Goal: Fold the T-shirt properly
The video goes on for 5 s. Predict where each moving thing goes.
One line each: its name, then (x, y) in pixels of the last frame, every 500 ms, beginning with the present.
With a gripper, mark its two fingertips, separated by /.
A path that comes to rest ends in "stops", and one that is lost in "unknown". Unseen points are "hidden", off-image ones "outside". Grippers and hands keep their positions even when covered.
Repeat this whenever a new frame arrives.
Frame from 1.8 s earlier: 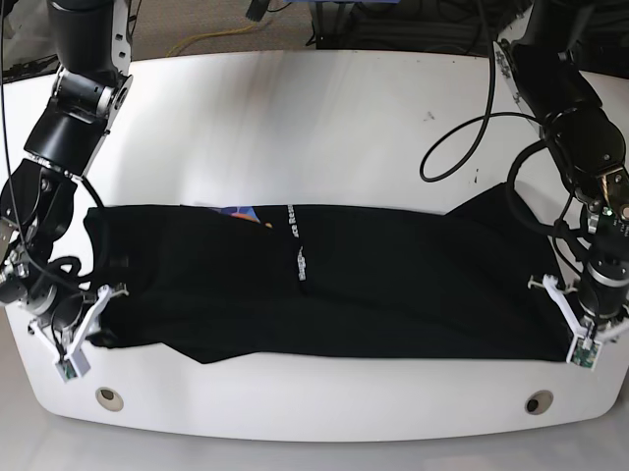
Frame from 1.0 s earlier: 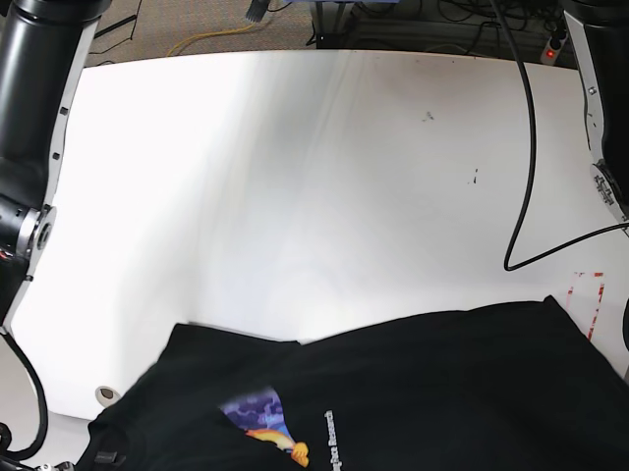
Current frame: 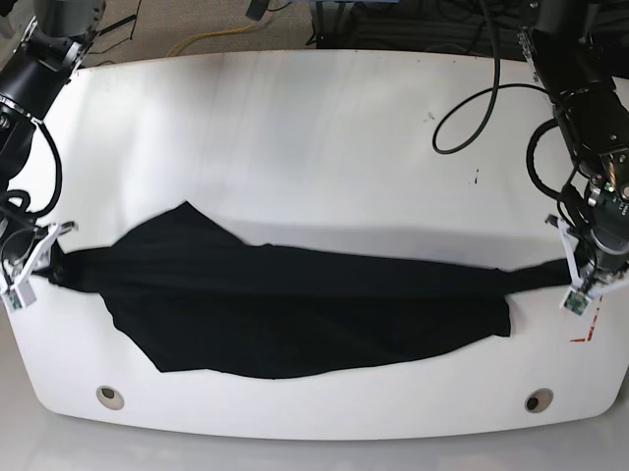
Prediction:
black T-shirt: (290, 302) (314, 240) (322, 193) (320, 224) (317, 228) (317, 228) (317, 228) (318, 227) (319, 221) (324, 220) (325, 217)
robot's left gripper: (591, 277)/(589, 276) (576, 166)/(575, 165) (573, 115)/(572, 114) (579, 179)/(578, 179) (553, 215)/(552, 215) (579, 226)/(546, 212) (569, 207)/(536, 191) (560, 195)/(530, 181) (553, 182)/(547, 179) (555, 170)/(551, 168) (558, 170)/(554, 168)
robot's right gripper: (69, 272)/(68, 272) (95, 176)/(94, 176) (109, 118)/(108, 118) (107, 168)/(105, 168) (128, 194)/(127, 194) (129, 165)/(100, 166) (159, 145)/(132, 145) (172, 150)/(147, 148) (183, 141)/(182, 141) (161, 175)/(160, 175) (160, 187)/(159, 188)

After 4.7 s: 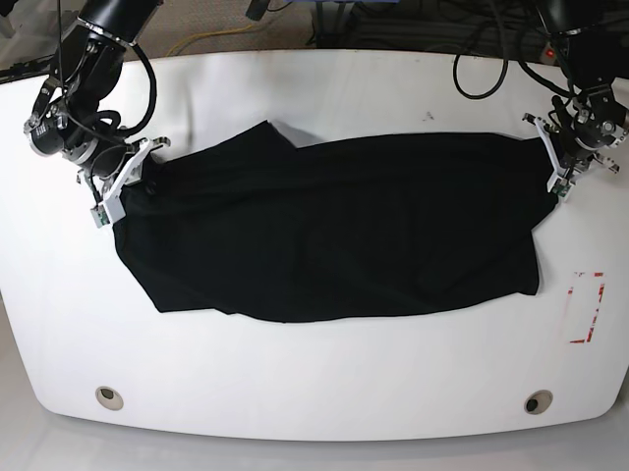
black T-shirt: (326, 223) (324, 213) (321, 204) (320, 201) (320, 200) (320, 200) (324, 205) (331, 212) (335, 218) stops
robot's left gripper: (557, 170)/(553, 168) (558, 169)/(554, 167) (559, 169)/(555, 167) (560, 169)/(556, 167) (560, 169)/(556, 167) (560, 169)/(556, 166) (563, 168)/(559, 166) (568, 168)/(565, 166) (567, 170)/(563, 168) (580, 202)/(556, 189) (612, 204)/(572, 194)
robot's right gripper: (158, 193)/(157, 193) (166, 153)/(164, 154) (181, 113)/(179, 114) (197, 99)/(182, 106) (198, 79)/(179, 86) (194, 78)/(194, 78) (178, 139)/(178, 139) (171, 200)/(170, 200) (158, 217)/(147, 218) (138, 176)/(109, 183) (157, 143)/(129, 147)

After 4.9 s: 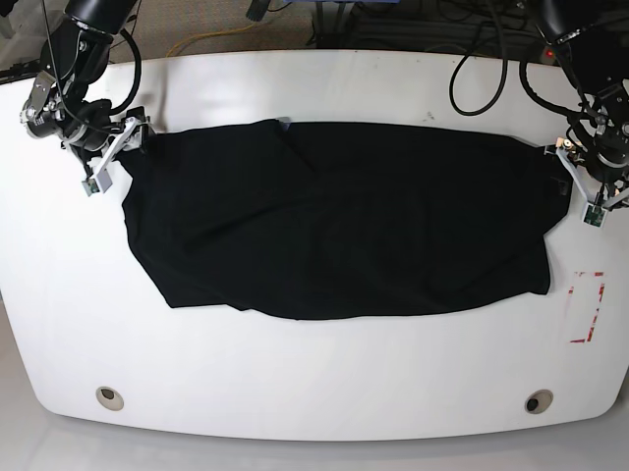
black T-shirt: (338, 217) (339, 217) (339, 209) (339, 192) (333, 173) stops
robot's left gripper: (608, 212)/(568, 198) (613, 176)/(577, 169) (576, 175)/(575, 175) (592, 141)/(592, 140) (600, 128)/(590, 125) outside/(601, 140) (623, 185)/(587, 177) (621, 192)/(585, 184) (601, 203)/(565, 191) (599, 254)/(555, 251) (561, 266)/(521, 266)
robot's right gripper: (152, 149)/(123, 153) (161, 151)/(139, 153) (152, 151)/(150, 151) (135, 127)/(133, 127) (126, 105)/(119, 107) (106, 133)/(81, 137) (126, 221)/(102, 225) (158, 268)/(137, 270) (167, 263)/(147, 263) (165, 262)/(164, 262) (165, 262)/(163, 262)

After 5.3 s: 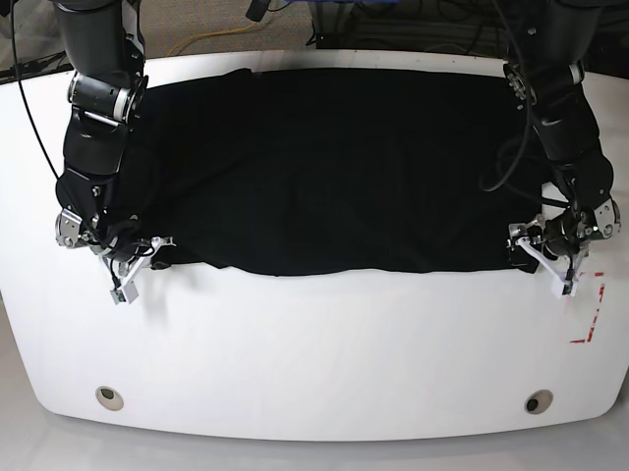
black T-shirt: (330, 171) (334, 177) (335, 186) (333, 176) (337, 148) (339, 135) (339, 133) (336, 146) (327, 180) (322, 195) (322, 195)
robot's left gripper: (545, 261)/(511, 264) (532, 271)/(531, 271) (545, 289)/(544, 288) (556, 251)/(554, 250) (565, 195)/(563, 194) (600, 177)/(561, 158) (597, 198)/(554, 176) (576, 154)/(537, 134) (540, 213)/(504, 192) (567, 244)/(525, 229) (577, 207)/(533, 205)
robot's right gripper: (165, 262)/(164, 262) (156, 277)/(154, 277) (132, 293)/(130, 294) (103, 265)/(101, 266) (113, 188)/(111, 189) (129, 149)/(103, 155) (155, 178)/(122, 188) (173, 161)/(147, 166) (144, 212)/(121, 213) (140, 227)/(116, 229) (151, 212)/(127, 214)

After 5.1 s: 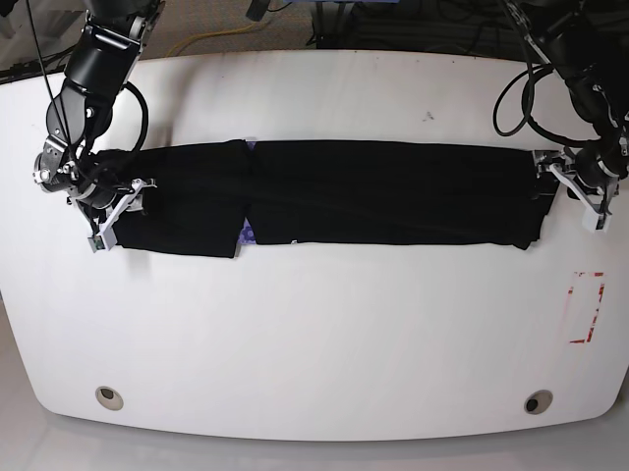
black T-shirt: (322, 195) (322, 196) (322, 196) (322, 196) (322, 195) (313, 193) (289, 194) (269, 195) stops
robot's left gripper: (569, 203)/(527, 202) (546, 212)/(506, 213) (560, 219)/(518, 216) (551, 217)/(512, 217) (517, 214)/(513, 214) (498, 224)/(493, 222) (373, 240)/(368, 237) (333, 226)/(326, 221) (274, 255)/(237, 223) (404, 245)/(364, 221) (433, 220)/(399, 200)
robot's right gripper: (151, 212)/(127, 214) (151, 212)/(127, 214) (151, 212)/(127, 214) (151, 212)/(127, 215) (151, 213)/(127, 215) (157, 212)/(133, 214) (159, 210)/(136, 212) (161, 210)/(137, 212) (162, 210)/(138, 212) (157, 230)/(132, 233) (121, 237)/(92, 227)

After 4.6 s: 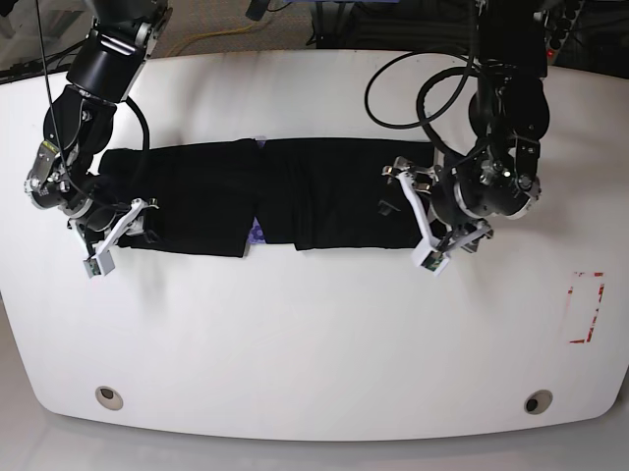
black T-shirt: (270, 195) (270, 195) (270, 195) (271, 195) (279, 201) (292, 208) (304, 209) (317, 207) (330, 206) (346, 208) (355, 217)
robot's left gripper: (427, 239)/(387, 216) (426, 218)/(400, 202) (414, 201)/(411, 199) (414, 205)/(410, 203) (399, 210)/(395, 208) (388, 209)/(384, 207) (387, 209)/(384, 207) (388, 209)/(384, 207) (396, 212)/(392, 211) (481, 227)/(478, 226) (524, 212)/(520, 211)
robot's right gripper: (151, 242)/(127, 244) (117, 232)/(90, 220) (140, 219)/(116, 207) (164, 209)/(158, 208) (139, 229)/(134, 229) (222, 233)/(216, 235) (315, 231)/(310, 234) (350, 224)/(317, 239) (357, 221)/(321, 246) (372, 200)/(339, 224) (408, 247)/(376, 265)

